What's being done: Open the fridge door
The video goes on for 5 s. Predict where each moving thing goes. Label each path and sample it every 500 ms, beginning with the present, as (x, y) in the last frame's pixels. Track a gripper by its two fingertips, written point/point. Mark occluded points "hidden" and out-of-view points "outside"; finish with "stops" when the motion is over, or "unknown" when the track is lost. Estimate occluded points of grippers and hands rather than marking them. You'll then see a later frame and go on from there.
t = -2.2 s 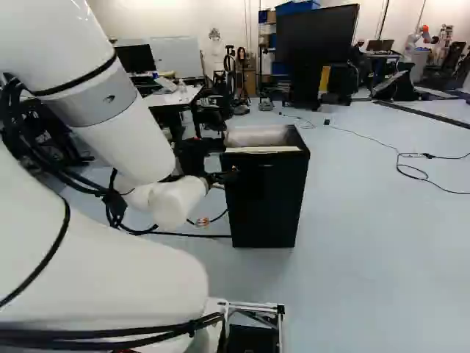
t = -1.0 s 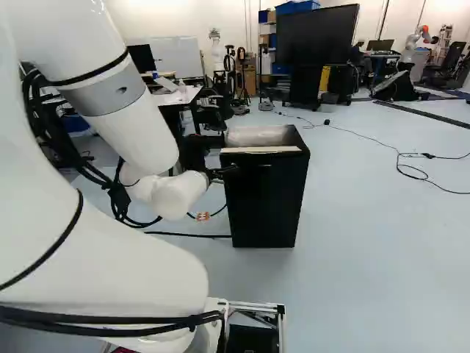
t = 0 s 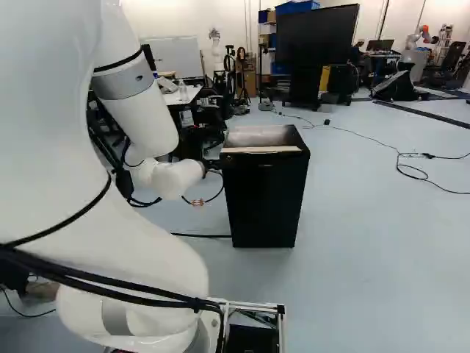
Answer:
black gripper with orange fingertips: (197, 152)/(232, 160) (195, 151)/(228, 160) (194, 150)/(225, 160) (195, 152)/(223, 162) (199, 155)/(222, 167) (206, 156)/(227, 169) (214, 156)/(232, 170) (216, 155)/(233, 169) stops

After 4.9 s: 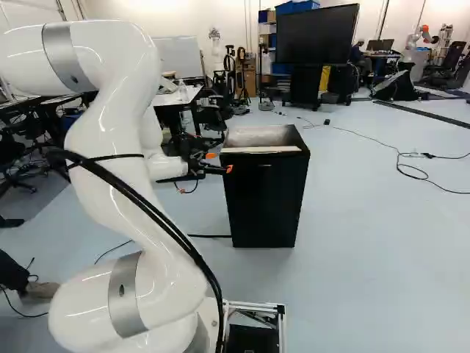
black mini fridge door: (264, 199) (264, 199) (264, 199) (267, 199) (266, 205) (267, 208) (267, 210) (270, 213) (274, 217) (279, 221) (286, 224)
black gripper with orange fingertips: (216, 155)/(233, 166) (219, 155)/(236, 166) (221, 155)/(239, 166) (224, 156)/(242, 168) (228, 161)/(244, 173) (226, 168)/(245, 180) (226, 175)/(248, 188) (231, 183)/(255, 198) (241, 190)/(265, 210) (255, 196)/(278, 221) (275, 203)/(293, 233)

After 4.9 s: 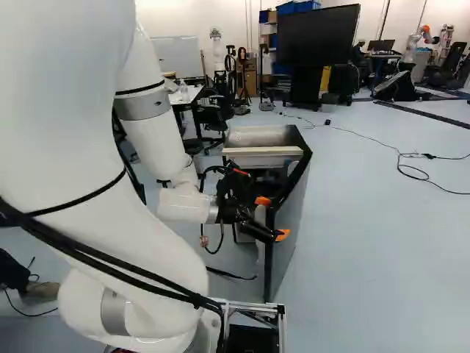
black mini fridge door: (285, 224) (292, 226) (302, 228) (313, 229) (324, 229) (331, 228) (335, 228) stops
black gripper with orange fingertips: (271, 202)/(290, 231) (291, 207)/(305, 242) (311, 213)/(321, 250) (328, 207)/(335, 243) (343, 201)/(346, 236) (348, 196)/(351, 230) (347, 194)/(352, 227) (339, 189)/(349, 221) (316, 182)/(333, 209) (302, 179)/(322, 202) (294, 175)/(316, 196)

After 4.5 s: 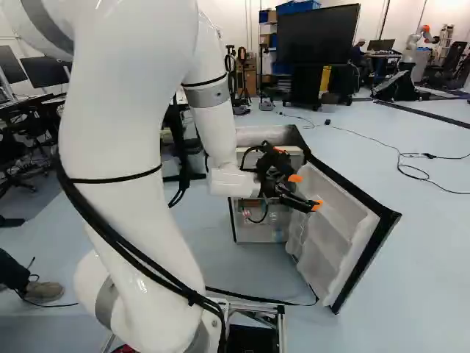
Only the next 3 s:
black gripper with orange fingertips: (302, 179)/(322, 202) (294, 175)/(316, 196) (287, 171)/(311, 190) (267, 165)/(295, 179) (242, 161)/(278, 174) (226, 162)/(268, 171) (210, 163)/(251, 171)

